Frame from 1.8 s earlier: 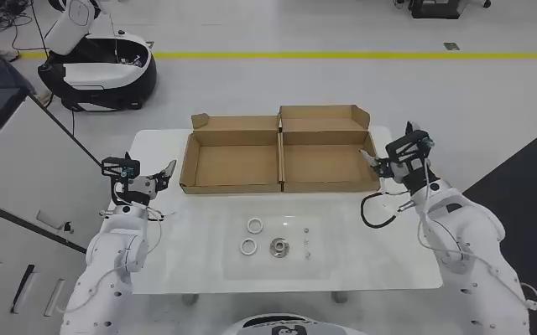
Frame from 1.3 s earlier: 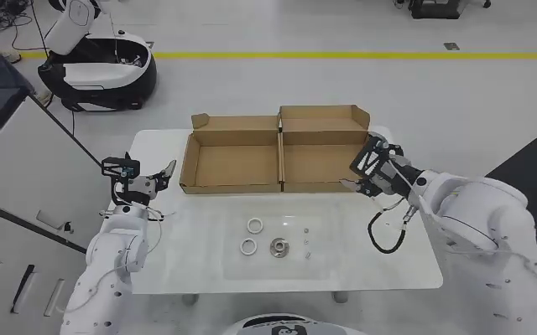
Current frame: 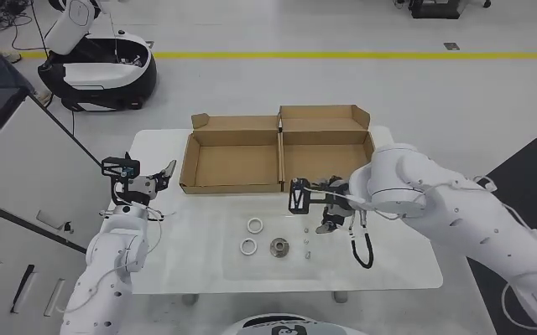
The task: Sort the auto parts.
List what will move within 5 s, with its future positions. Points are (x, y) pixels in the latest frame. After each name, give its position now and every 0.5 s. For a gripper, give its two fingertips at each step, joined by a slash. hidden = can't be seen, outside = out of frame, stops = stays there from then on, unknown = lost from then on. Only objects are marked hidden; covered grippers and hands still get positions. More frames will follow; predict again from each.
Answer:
robot's right gripper: (319, 236)/(322, 182) (313, 249)/(313, 196) (308, 253)/(311, 204) (308, 256)/(311, 206) (305, 257)/(306, 216) (304, 259)/(305, 230) (306, 263)/(307, 239) (308, 265)/(309, 245) (307, 265)/(309, 249) (306, 262)/(308, 248) (307, 260)/(309, 248)

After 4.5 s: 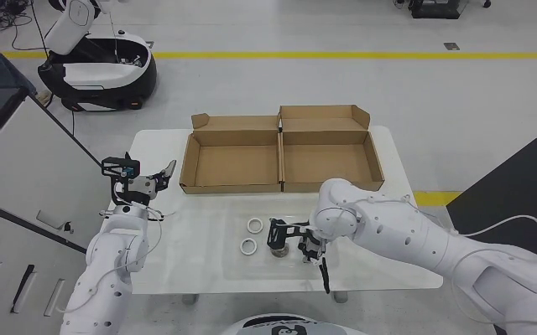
small silver hex bolt: (308, 255) (307, 256) (307, 256) (304, 254) (306, 252) (310, 237) (305, 219) (286, 207) (290, 206) (298, 209) (326, 214)
robot's right gripper: (306, 262)/(308, 248) (307, 260)/(309, 248) (308, 253)/(308, 253) (305, 250)/(305, 249) (309, 248)/(309, 248) (315, 232)/(315, 232) (306, 213)/(306, 212) (288, 198)/(288, 197) (287, 202)/(286, 201) (293, 199)/(293, 198) (326, 202)/(326, 201)

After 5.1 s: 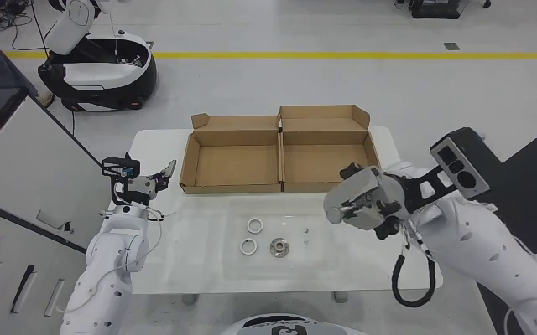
small silver hex bolt: (336, 215) (371, 220) (343, 218) (386, 225) (342, 217) (365, 210) (368, 210) (368, 210) (353, 201) (342, 176) (340, 145)
robot's right gripper: (337, 203)/(336, 202) (369, 208)/(368, 207) (339, 206)/(339, 205) (376, 205)/(375, 204) (317, 202)/(316, 201) (362, 197)/(362, 196) (365, 197)/(364, 196) (365, 197)/(364, 196) (365, 197)/(364, 196) (347, 177)/(347, 176) (323, 141)/(323, 140)

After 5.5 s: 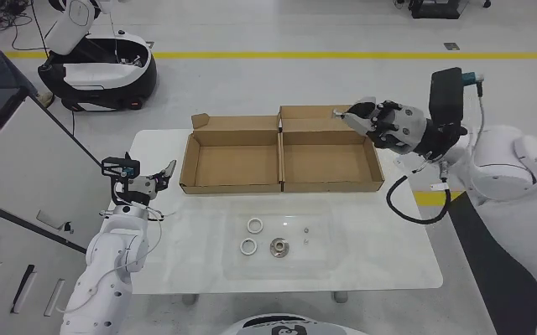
small silver hex bolt: (337, 114) (334, 124) (330, 134) (332, 143) (340, 150) (347, 157) (347, 160) (348, 166) stops
robot's right gripper: (341, 112)/(341, 112) (331, 137)/(331, 137) (331, 133)/(331, 132) (332, 143)/(332, 142) (343, 151)/(343, 150) (351, 153)/(351, 152) (347, 157)/(347, 156) (349, 164)/(349, 164) (348, 167)/(348, 167) (347, 175)/(348, 160) (346, 170)/(349, 133)

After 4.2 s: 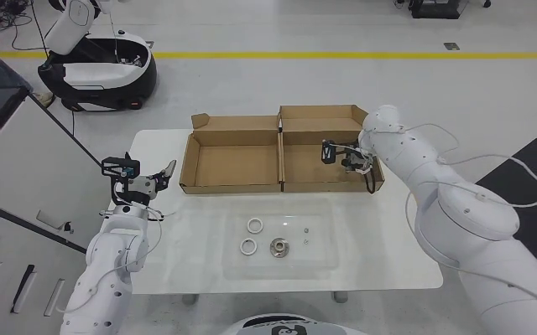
robot's right gripper: (348, 167)/(348, 167) (346, 178)/(348, 152) (344, 163)/(347, 125) (336, 154)/(339, 114) (331, 172)/(328, 127) (328, 213)/(317, 160) (327, 217)/(315, 164) (323, 232)/(311, 178) (313, 257)/(308, 204) (308, 260)/(305, 209) (306, 251)/(308, 213)

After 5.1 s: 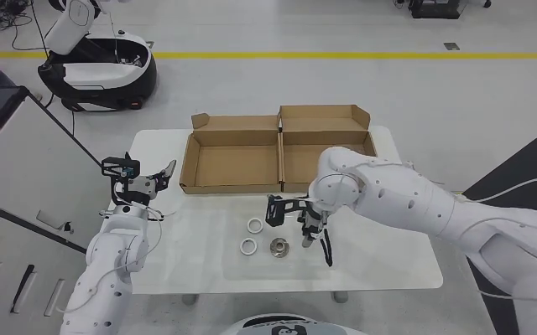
small silver bolt: hidden hidden (306, 242) (304, 241) (302, 240) (300, 240) (291, 245) (289, 242) (287, 238) (289, 231) (287, 221)
robot's right gripper: (306, 249)/(308, 219) (304, 250)/(306, 229) (303, 250)/(305, 232) (303, 248)/(305, 233) (304, 246)/(306, 234) (301, 237)/(301, 237) (293, 244)/(294, 243) (280, 250)/(279, 249) (282, 241)/(282, 240) (295, 224)/(294, 223) (282, 216)/(282, 215)

